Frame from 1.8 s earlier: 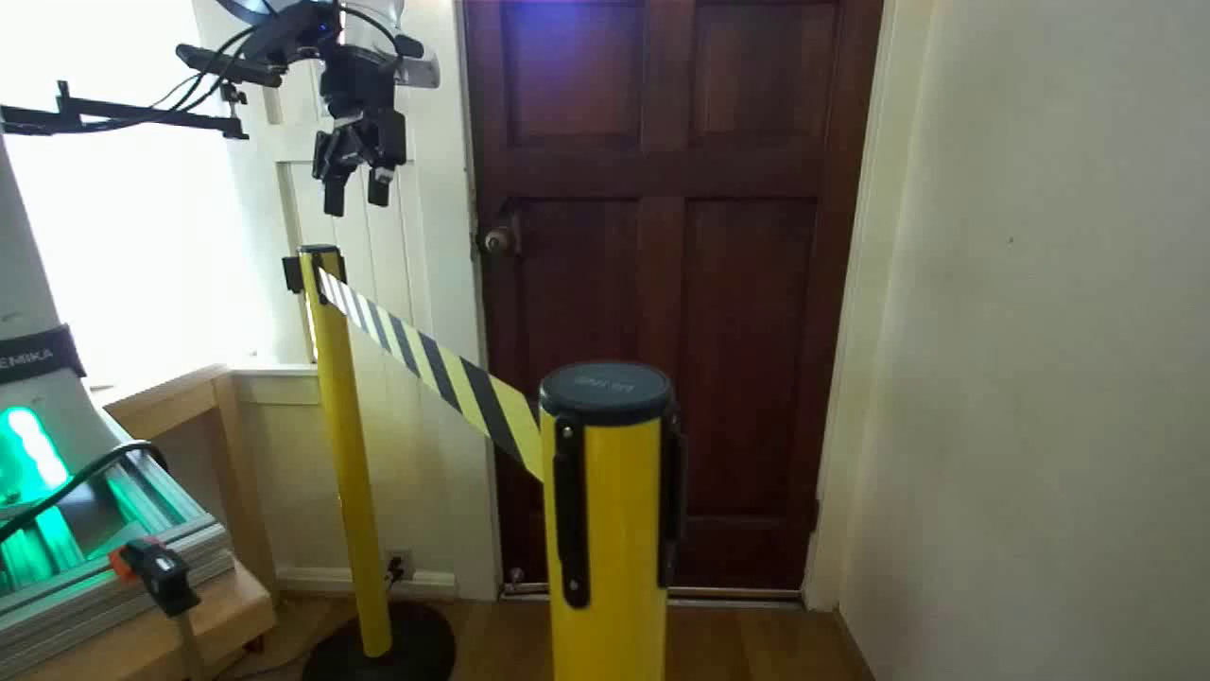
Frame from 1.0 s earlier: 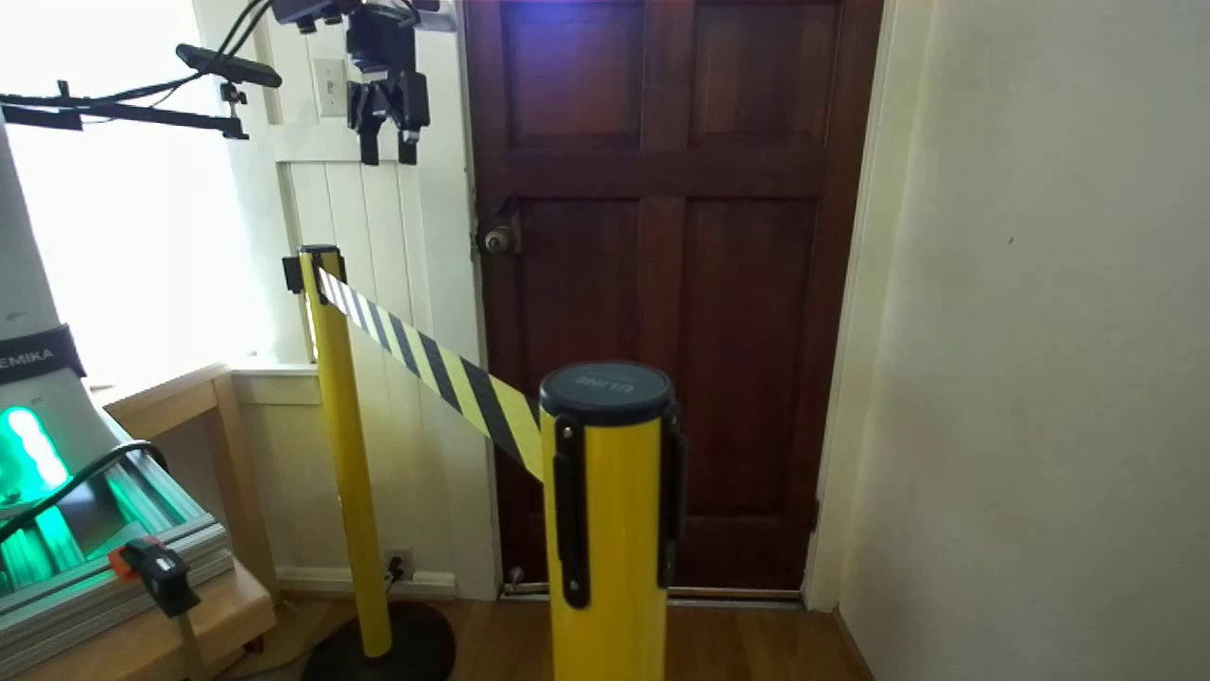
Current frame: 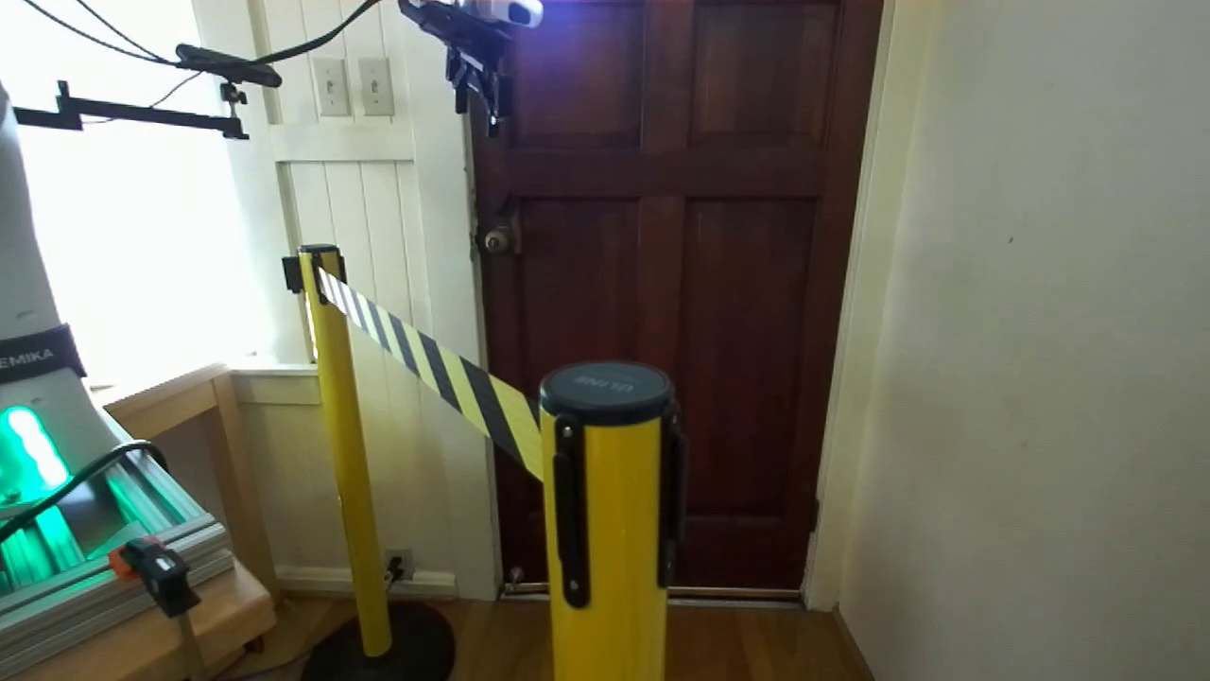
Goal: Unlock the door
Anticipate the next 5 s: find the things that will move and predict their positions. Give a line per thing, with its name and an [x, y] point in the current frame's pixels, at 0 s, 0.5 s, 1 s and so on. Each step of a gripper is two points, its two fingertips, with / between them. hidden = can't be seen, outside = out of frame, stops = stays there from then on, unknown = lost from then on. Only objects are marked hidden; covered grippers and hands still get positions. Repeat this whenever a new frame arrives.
gripper: [492, 137]/[464, 115] [503, 143]/[476, 121] [524, 158]/[495, 138] [523, 182]/[495, 160] [526, 193]/[497, 171] [515, 198]/[486, 175] [517, 205]/[496, 190] [508, 201]/[502, 197] stops

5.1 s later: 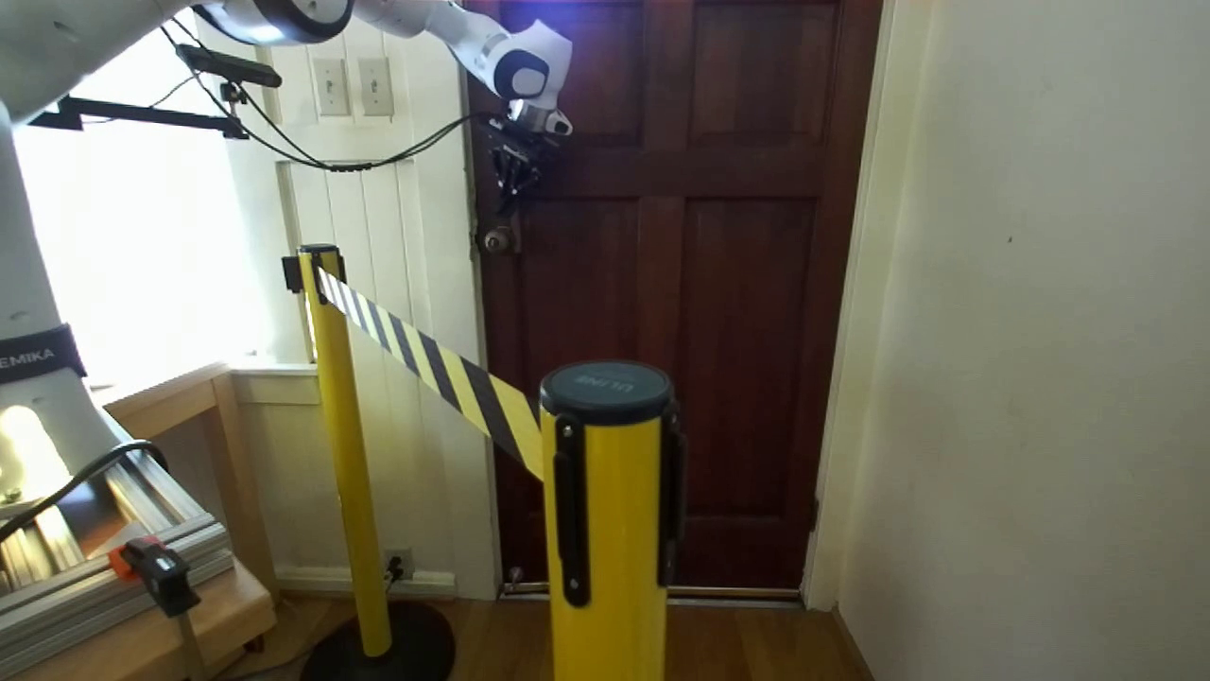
gripper: [508, 201]/[504, 199] [507, 199]/[502, 198] [505, 198]/[501, 198] [504, 197]/[499, 197] [500, 197]/[496, 197] [496, 198]/[492, 199] [458, 231]/[454, 232] [435, 237]/[423, 239] [469, 183]/[436, 182] [506, 164]/[483, 165] [508, 176]/[506, 176]

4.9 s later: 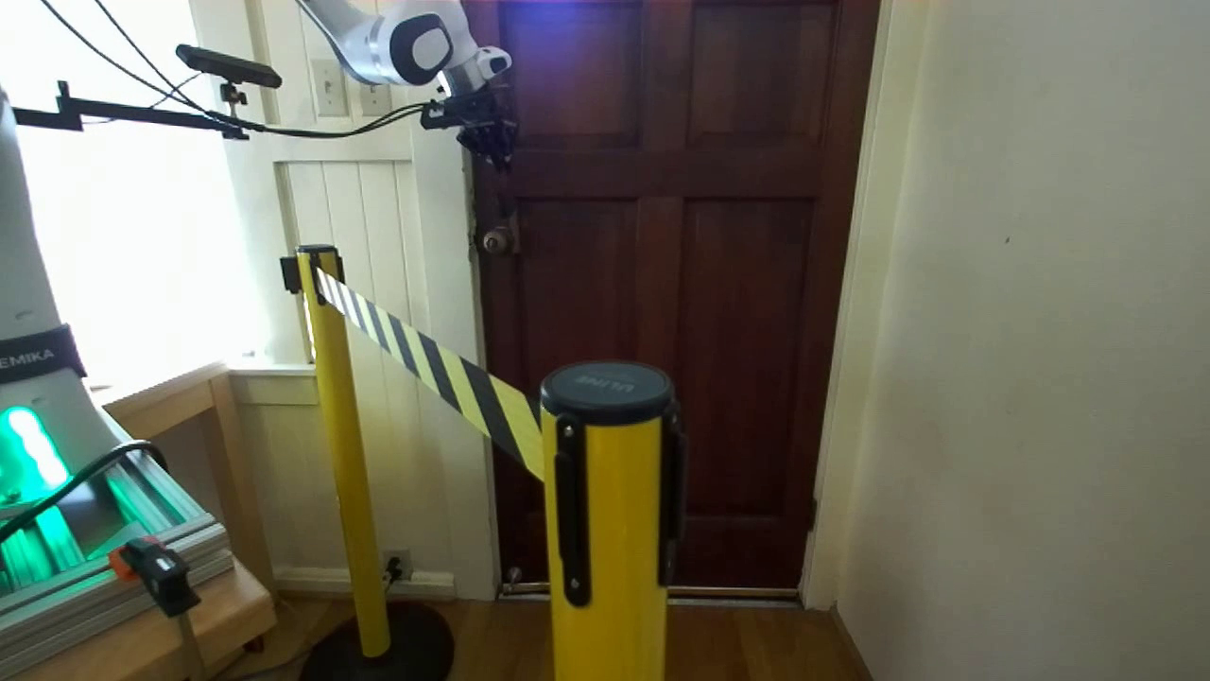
gripper: [509, 170]/[501, 171] [510, 184]/[510, 184] [507, 186]/[507, 186] [502, 189]/[502, 189] [501, 190]/[501, 190] [502, 189]/[501, 189] [502, 189]/[501, 189] [502, 195]/[502, 195] stops

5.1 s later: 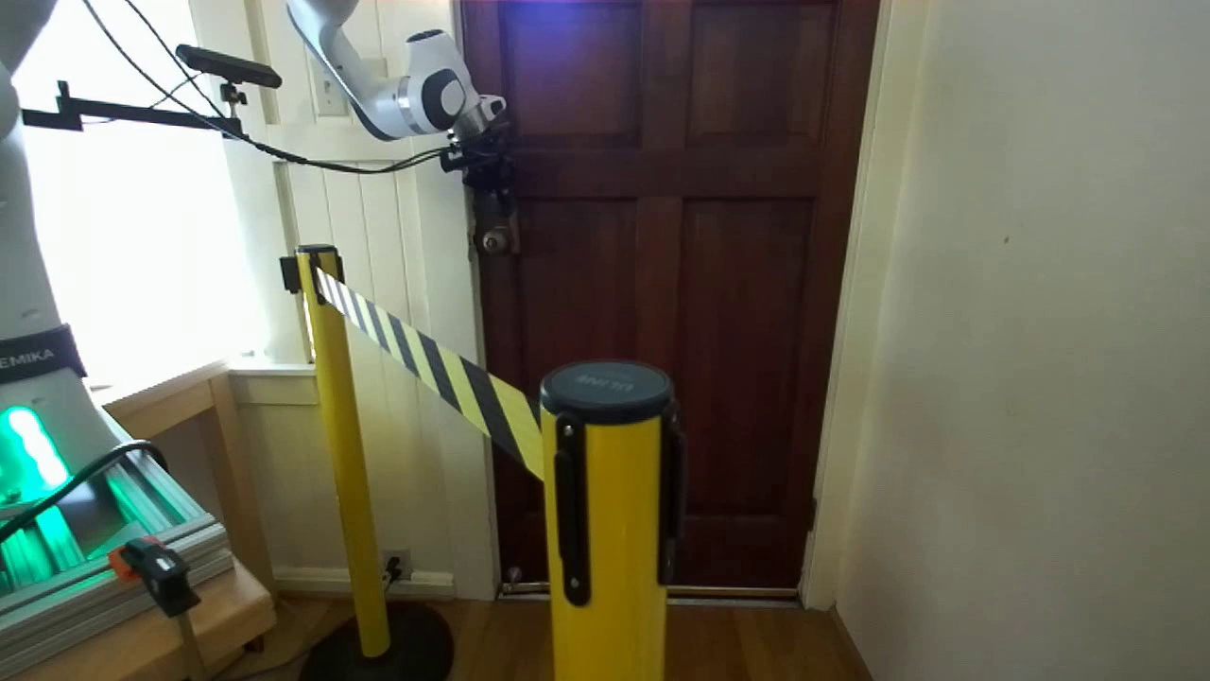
gripper: [505, 202]/[505, 202] [501, 197]/[501, 197] [499, 196]/[499, 196] [498, 196]/[497, 196] [497, 197]/[496, 197] [496, 197]/[495, 197] [492, 197]/[492, 197] [488, 198]/[488, 198] [484, 198]/[484, 198] [452, 205]/[437, 206] [448, 217]/[411, 207]

